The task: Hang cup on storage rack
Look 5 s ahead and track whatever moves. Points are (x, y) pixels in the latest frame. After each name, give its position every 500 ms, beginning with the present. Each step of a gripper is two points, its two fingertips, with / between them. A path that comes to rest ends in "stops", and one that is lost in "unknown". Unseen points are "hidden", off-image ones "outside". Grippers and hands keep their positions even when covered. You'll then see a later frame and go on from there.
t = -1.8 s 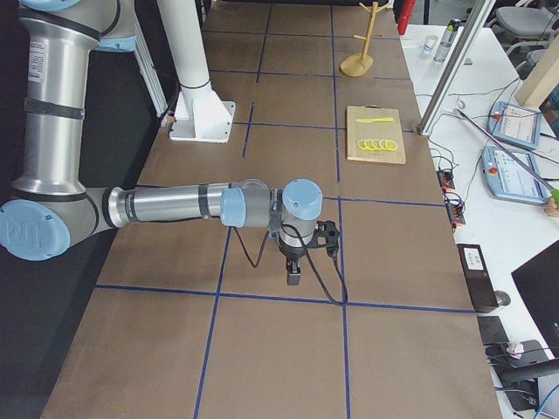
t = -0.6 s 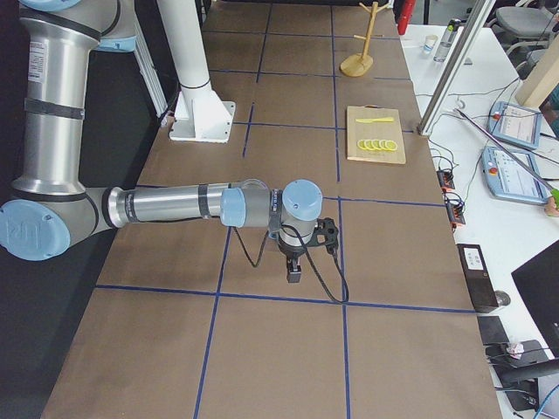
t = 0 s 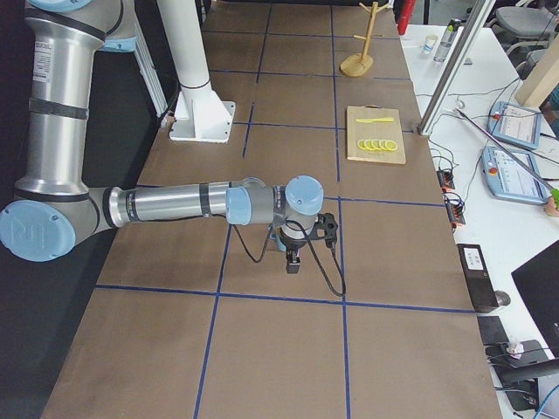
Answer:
blue cup: (286, 237) (286, 237) (287, 237) (289, 235) (291, 232) (306, 192) (309, 153) (306, 130) (306, 120) stops
robot's right gripper: (288, 240)/(290, 268) (291, 231)/(290, 257) (287, 229)/(285, 252) (286, 236)/(284, 256) (294, 233)/(294, 235) (306, 195)/(306, 196) (309, 153)/(309, 153) (304, 128)/(304, 128) (303, 117)/(303, 117) stops

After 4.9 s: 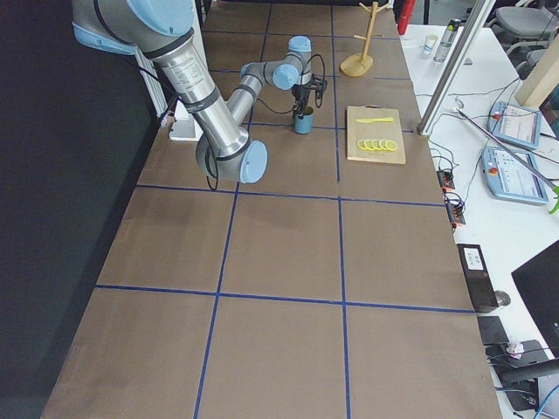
robot's left gripper: outside outside outside (314, 5)/(305, 8) (321, 23)/(311, 27) (319, 42)/(308, 47) (311, 68)/(299, 74) (302, 86)/(289, 92) (296, 98)/(283, 104) (296, 105)/(284, 110) (296, 108)/(285, 113)
robot's right gripper: (301, 117)/(301, 118) (304, 110)/(300, 117) (316, 102)/(307, 117) (319, 115)/(310, 132) (317, 121)/(308, 138) (317, 122)/(307, 140) (320, 125)/(311, 143) (324, 140)/(315, 159) (328, 149)/(320, 169) stops

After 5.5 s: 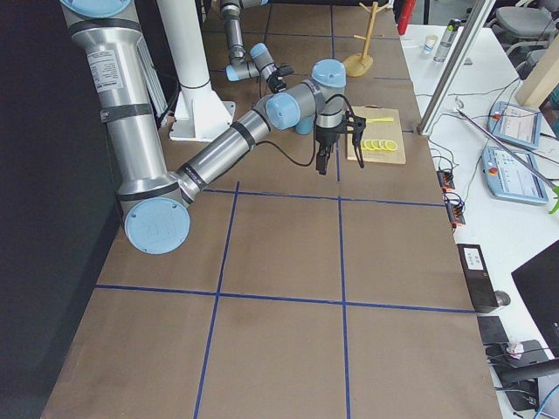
blue cup: (303, 120) (303, 120) (303, 120) (303, 120) hidden hidden (353, 75) (361, 59) (366, 49) (371, 39) (376, 28)
robot's left gripper: (296, 109)/(287, 113) (298, 112)/(290, 116) (297, 113)/(291, 117) (296, 114)/(293, 116) (305, 106)/(302, 108) (322, 93)/(319, 94) (342, 73)/(341, 73) (349, 59)/(349, 58) (355, 47)/(356, 45) (363, 34)/(365, 31) (365, 26)/(367, 22)
robot's right gripper: (329, 153)/(323, 173) (329, 154)/(323, 174) (329, 155)/(322, 175) (329, 155)/(322, 175) (328, 155)/(322, 175) (325, 164)/(319, 185) (325, 169)/(319, 191) stops

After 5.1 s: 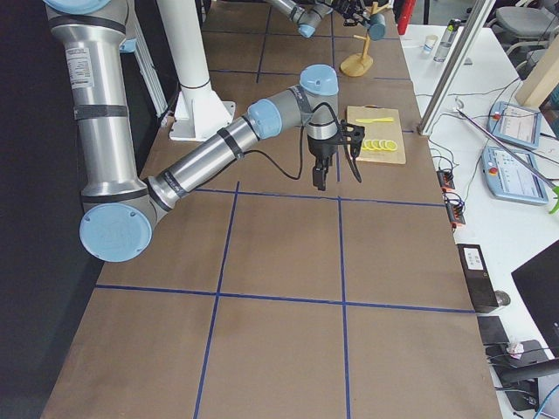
robot's left gripper: (365, 24)/(368, 20) (367, 18)/(370, 14) (366, 17)/(368, 13) (362, 18)/(364, 14) (364, 17)/(366, 13) (364, 18)/(367, 13) (362, 21)/(367, 11) (357, 23)/(367, 5) (348, 19)/(358, 0) (346, 15)/outside (353, 7)/outside

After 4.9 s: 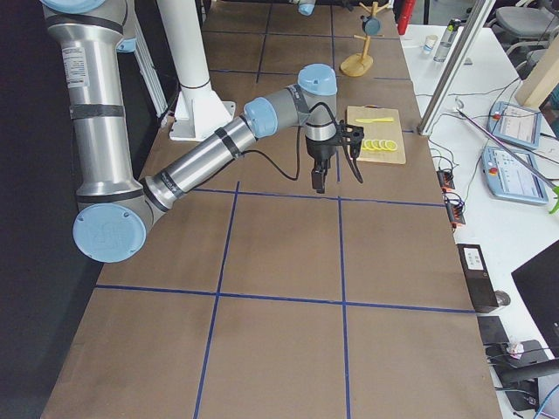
robot's left gripper: (352, 8)/outside (355, 3)/(356, 5) outside/(347, 3) (340, 0)/(338, 6) outside/(333, 4) outside/(321, 1) outside outside outside stops
robot's right gripper: (327, 169)/(321, 192) (324, 186)/(320, 210) (319, 207)/(317, 232) (317, 222)/(317, 248) (316, 228)/(316, 254) (313, 234)/(313, 260) (307, 242)/(306, 269) (303, 245)/(304, 273) (303, 246)/(304, 275) (300, 254)/(300, 283) (303, 256)/(303, 285)

